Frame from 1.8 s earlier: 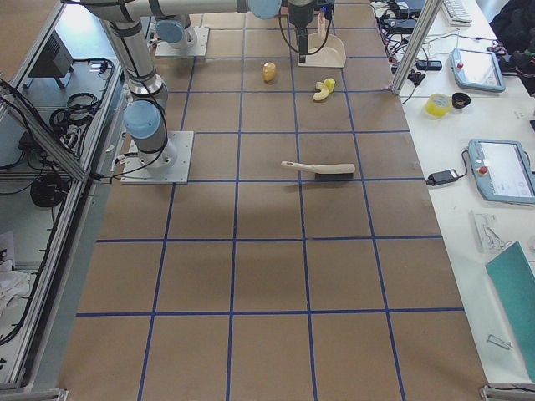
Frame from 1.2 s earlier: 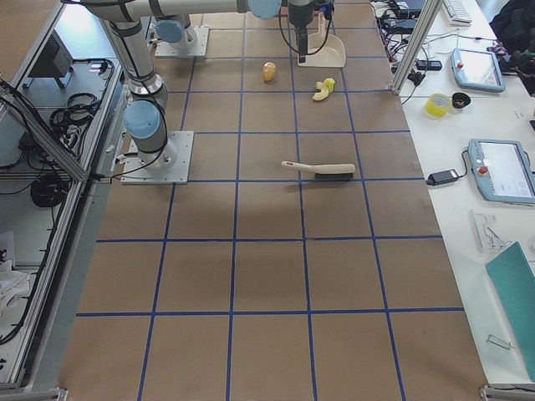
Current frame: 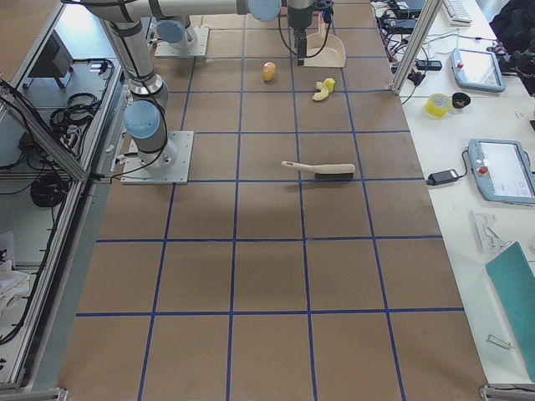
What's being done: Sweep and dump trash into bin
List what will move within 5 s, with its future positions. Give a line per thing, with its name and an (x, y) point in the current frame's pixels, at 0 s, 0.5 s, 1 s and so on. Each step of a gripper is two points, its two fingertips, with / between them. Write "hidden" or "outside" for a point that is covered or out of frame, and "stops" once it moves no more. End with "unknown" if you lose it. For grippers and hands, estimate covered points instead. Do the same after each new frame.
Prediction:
cream hand brush with black bristles: (326, 170) (326, 170) (326, 170) (326, 170) (326, 170) (326, 170) (326, 170) (326, 170) (326, 170) (326, 158) (324, 135)
robot's left gripper: outside outside outside outside outside (316, 5)/(333, 5) (323, 20)/(340, 19) (320, 25)/(337, 24) (324, 18)/(341, 16) (316, 22)/(333, 21) (313, 24)/(329, 23)
robot's right gripper: (299, 49)/(301, 65) (298, 49)/(301, 66) (299, 49)/(301, 65) (305, 74)/(311, 92) (318, 127)/(325, 146) (302, 151)/(305, 170) (293, 156)/(295, 175) (294, 161)/(295, 175) (294, 166)/(294, 171) (297, 159)/(297, 164) (297, 125)/(297, 129)

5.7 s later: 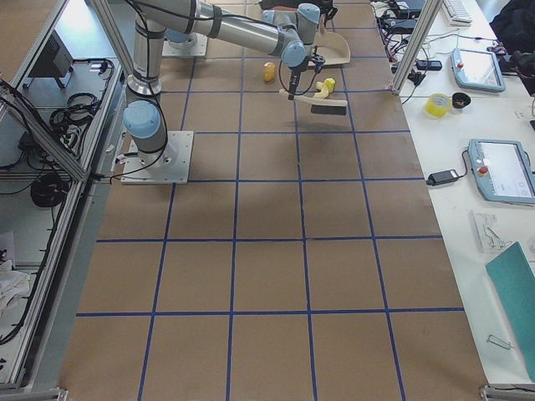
cream hand brush with black bristles: (321, 104) (319, 97) (316, 89) (318, 75) (322, 64) (324, 62) (326, 61) (326, 60) (327, 58) (321, 69) (321, 69)
yellow sponge piece: (329, 84) (331, 81) (333, 78) hidden hidden hidden (342, 61) (340, 63) (338, 65) (332, 76) (333, 79)
pale curved bread piece: (321, 92) (323, 87) (324, 81) (324, 69) (323, 57) (323, 55) stops
robot's right gripper: (292, 97)/(291, 100) (287, 87)/(287, 90) (287, 84)/(287, 88) (289, 72)/(290, 76) (293, 57)/(292, 62) (294, 52)/(293, 57) (295, 46)/(293, 51) (296, 46)/(295, 51) (296, 50)/(296, 55) (292, 61)/(291, 65) (291, 58)/(290, 63)

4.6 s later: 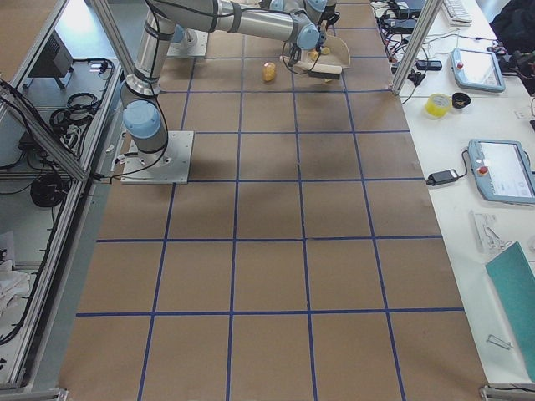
yellow sponge piece: (331, 77) (334, 79) (336, 81) (338, 85) (340, 87) (340, 86) (340, 86) (340, 84) (340, 81) (340, 79) (339, 75)
robot's left gripper: (320, 30)/(326, 30) (319, 30)/(325, 30) (318, 32)/(324, 32) (318, 32)/(324, 31) (320, 22)/(326, 22) (319, 20)/(325, 20) (320, 22)/(326, 23) (320, 25)/(326, 26) (321, 29)/(328, 29) stops

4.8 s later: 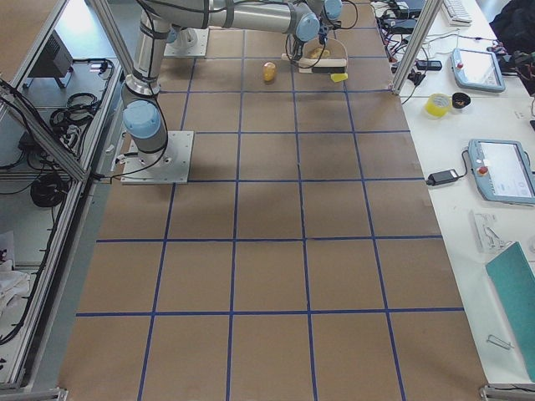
cream hand brush with black bristles: (322, 64) (323, 61) (323, 57) (323, 54) (318, 60) (311, 62) (304, 63) (299, 66) (294, 68) (294, 71) (301, 75)
yellow sponge piece: (339, 77) (339, 71) (336, 65) (333, 59) (325, 56) (322, 57) (320, 59) (317, 61) (315, 63) stops
robot's right gripper: (293, 59)/(293, 63) (295, 55)/(295, 60) (295, 51)/(295, 56) (291, 51)/(292, 57) (286, 48)/(285, 54) (284, 42)/(282, 48) (278, 40)/(275, 46) (276, 35)/(272, 40) (275, 31)/(270, 35) (277, 33)/(273, 36) (285, 39)/(280, 43)

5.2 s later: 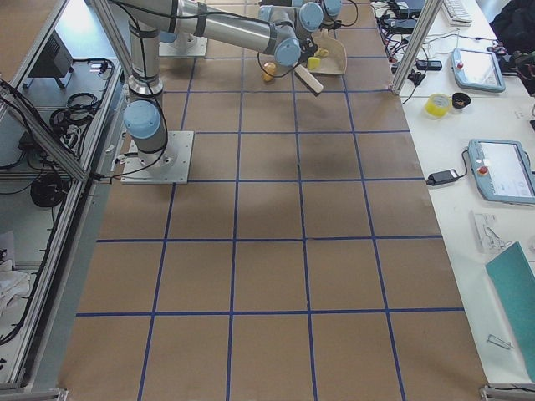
cream hand brush with black bristles: (304, 77) (293, 81) (283, 85) (274, 88) (264, 89) (257, 86) (257, 83) (257, 79) (265, 70) (273, 60) (279, 54)
beige dustpan: (323, 54) (317, 47) (310, 39) (294, 41) (282, 42) (277, 44) (276, 46) (276, 48) (278, 49) stops
orange potato-shaped piece: (269, 72) (269, 72) (269, 72) (269, 72) (269, 72) (269, 72) (269, 72) (270, 71) (279, 64) (288, 57) (294, 51)
yellow sponge piece: (313, 63) (307, 54) (300, 46) (286, 48) (275, 50) (270, 53) (270, 56) (269, 58) hidden hidden hidden
pale curved bread piece: (318, 53) (312, 45) (306, 38) (290, 39) (278, 41) (272, 43) (272, 46) (272, 48) (274, 48) stops
robot's left gripper: (322, 29)/(328, 30) (321, 26)/(327, 27) (311, 14)/(317, 15) (293, 13)/(299, 14) (279, 18)/(285, 18) (274, 20)/(280, 20) (272, 24)/(278, 25) (273, 25)/(279, 25) stops
robot's right gripper: (285, 48)/(281, 52) (273, 61)/(269, 65) (257, 68)/(254, 71) (245, 74)/(243, 77) (240, 75)/(237, 77) (232, 68)/(229, 71) (234, 62)/(231, 66) (234, 62)/(231, 65) (240, 54)/(237, 58) (246, 46)/(245, 51) (251, 44)/(250, 49)

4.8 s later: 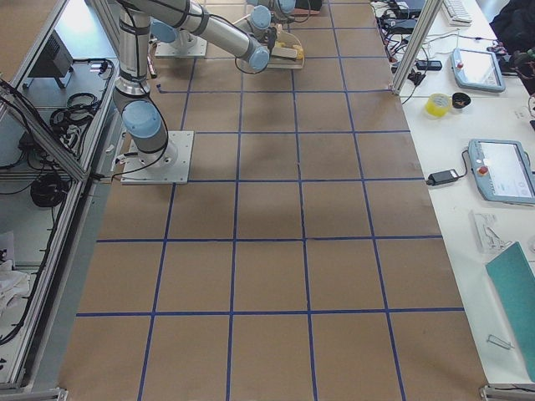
cream hand brush with black bristles: (278, 54) (279, 54) (280, 57) (280, 61) (282, 68) (285, 80) (292, 94) (308, 118) (324, 142) (331, 160) (329, 168)
beige dustpan: (281, 49) (283, 49) (285, 49) (288, 49) (292, 41) (299, 23) (304, 8) hidden hidden hidden hidden
orange potato-shaped piece: (294, 52) (294, 49) (296, 49) (299, 50) (303, 43) (310, 25) (316, 11) hidden hidden hidden hidden
yellow sponge piece: hidden (282, 49) (284, 51) (286, 52) (289, 45) (296, 26) (301, 12) hidden hidden hidden hidden
pale curved bread piece: (277, 47) (277, 48) (279, 49) (281, 50) (284, 44) (289, 26) (293, 12) hidden hidden hidden hidden
robot's left gripper: (276, 24)/(283, 24) (278, 25)/(284, 25) (280, 27)/(286, 27) (282, 27)/(288, 27) (284, 26)/(291, 26) (290, 16)/(297, 16) outside outside outside outside outside
robot's right gripper: (250, 44)/(249, 49) (251, 45)/(250, 51) (250, 48)/(249, 53) (250, 53)/(249, 58) (248, 59)/(248, 64) (250, 70)/(249, 75) (258, 86)/(257, 91) (265, 116)/(265, 121) (289, 141)/(288, 146) (300, 159)/(300, 165) (294, 164)/(295, 169)

